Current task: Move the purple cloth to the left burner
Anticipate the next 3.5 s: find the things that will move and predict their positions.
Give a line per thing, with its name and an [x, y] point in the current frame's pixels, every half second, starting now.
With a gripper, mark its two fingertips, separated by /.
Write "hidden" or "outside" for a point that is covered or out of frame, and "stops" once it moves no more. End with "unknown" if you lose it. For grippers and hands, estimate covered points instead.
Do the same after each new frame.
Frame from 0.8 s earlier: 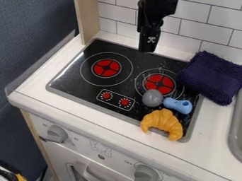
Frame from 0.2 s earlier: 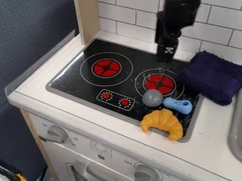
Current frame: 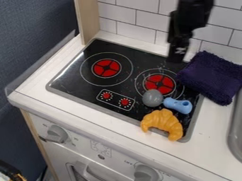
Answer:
purple cloth: [213, 77] [213, 77] [212, 77] [193, 75] [166, 69] [137, 61] [105, 55] [100, 55]
black robot gripper: [174, 62]/[176, 56] [201, 76]/[203, 68] [215, 85]/[217, 77] [191, 83]/[193, 76] [161, 77]/[163, 71] [133, 71]/[134, 66] [101, 63]/[103, 58] [96, 63]/[99, 56]

